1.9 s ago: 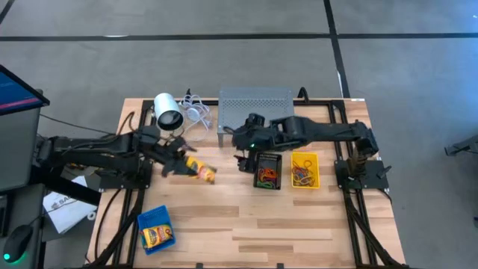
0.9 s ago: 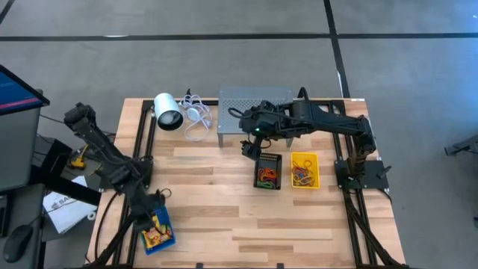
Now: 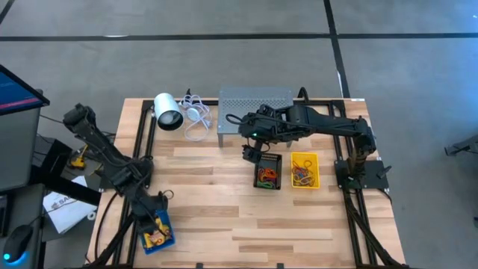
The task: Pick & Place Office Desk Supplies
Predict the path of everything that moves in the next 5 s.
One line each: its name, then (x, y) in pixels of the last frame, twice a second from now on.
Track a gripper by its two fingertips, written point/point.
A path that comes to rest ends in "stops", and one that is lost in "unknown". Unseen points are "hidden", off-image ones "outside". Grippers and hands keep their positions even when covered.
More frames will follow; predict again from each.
robot's left gripper: (150, 234)/(150, 235) (150, 233)/(151, 235) (148, 229)/(151, 236) (142, 227)/(147, 233) (139, 219)/(143, 223) (182, 193)/(182, 198) (210, 167)/(210, 177) (223, 159)/(223, 168) (223, 138)/(225, 146) stops
robot's right gripper: (244, 145)/(252, 124) (244, 145)/(252, 124) (245, 149)/(252, 128) (245, 149)/(253, 128) (247, 146)/(255, 125) (271, 147)/(279, 128) (294, 147)/(308, 131) (302, 143)/(316, 128) (304, 137)/(321, 125) (304, 164)/(317, 150) (303, 189)/(310, 174)

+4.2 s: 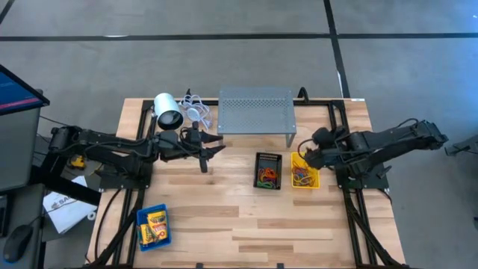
yellow basket with rubber bands: (305, 170) (305, 170) (305, 170) (305, 170) (305, 170) (304, 170) (304, 169) (305, 166) (307, 166) (310, 162) (312, 151)
robot's right gripper: (307, 145)/(322, 133) (301, 174)/(311, 160) (304, 192)/(309, 178) (305, 188)/(310, 173) (303, 192)/(307, 177) (302, 190)/(306, 176) (301, 190)/(305, 178) (304, 184)/(304, 183) (307, 184)/(307, 184) (308, 182)/(308, 182) (313, 174)/(313, 174)

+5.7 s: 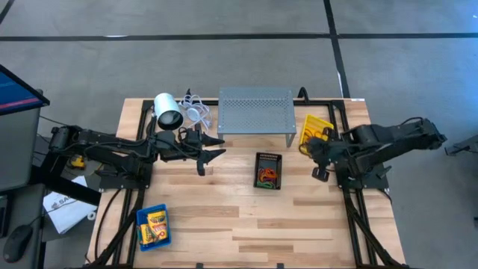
yellow basket with rubber bands: (316, 135) (297, 124) (285, 111) (284, 110) stops
robot's right gripper: (311, 157)/(311, 157) (297, 144)/(297, 144) (286, 130)/(286, 130) (284, 124)/(284, 124) (283, 126)/(283, 124) (283, 127)/(283, 123) (283, 129)/(285, 118) (283, 127)/(285, 116) (279, 126)/(282, 114) (280, 127)/(283, 114) (274, 155)/(274, 141)

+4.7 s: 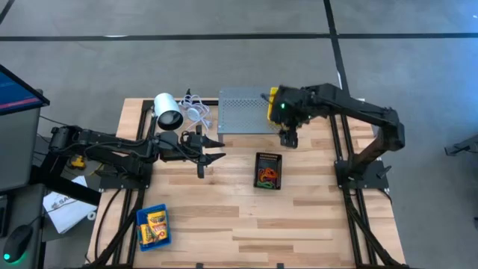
robot's right gripper: (279, 132)/(281, 119) (270, 170)/(271, 156) (270, 187)/(271, 174) (271, 189)/(273, 176) (272, 196)/(273, 183) (273, 198)/(274, 187) (271, 195)/(271, 191) stops

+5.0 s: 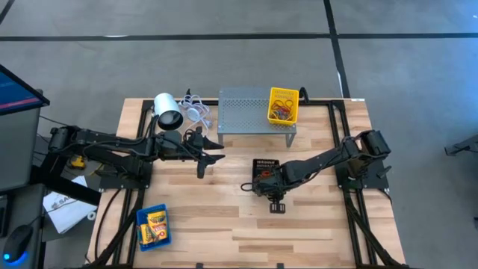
black basket with colored bands: (266, 177) (260, 176) (252, 167) (249, 145) (247, 126) (248, 114) (249, 108) (248, 110) (251, 108) stops
robot's left gripper: (224, 148)/(225, 155) (224, 148)/(225, 155) (224, 147)/(225, 155) (221, 143)/(221, 150) stops
robot's right gripper: (271, 195)/(271, 195) (268, 194)/(268, 194) (260, 188)/(260, 188) (255, 163)/(255, 163) (253, 145)/(253, 145) (253, 133)/(253, 133) (254, 126)/(254, 126) (253, 129)/(253, 129) (256, 125)/(256, 124) (259, 126)/(259, 126) (259, 129)/(260, 124)

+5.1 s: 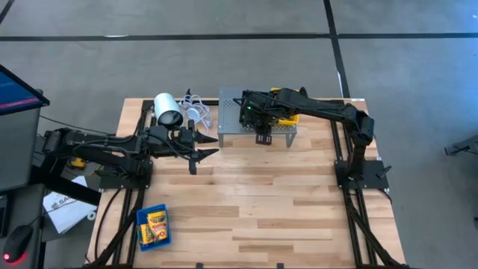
robot's left gripper: (218, 140)/(219, 149) (218, 140)/(219, 149) (218, 138)/(219, 146) (207, 144)/(207, 152) (203, 154)/(203, 163) (199, 179)/(198, 186) (181, 214)/(181, 217) (167, 233)/(169, 236) (164, 224)/(169, 226) (162, 216)/(171, 217) (163, 212)/(173, 213)
robot's right gripper: (259, 129)/(260, 123) (260, 129)/(261, 118) (251, 129)/(253, 117) (275, 127)/(278, 113) (305, 159)/(305, 146) (305, 188)/(301, 175) (305, 190)/(301, 178) (304, 188)/(301, 177) (305, 190)/(301, 178) (309, 195)/(304, 182) (314, 202)/(307, 189)

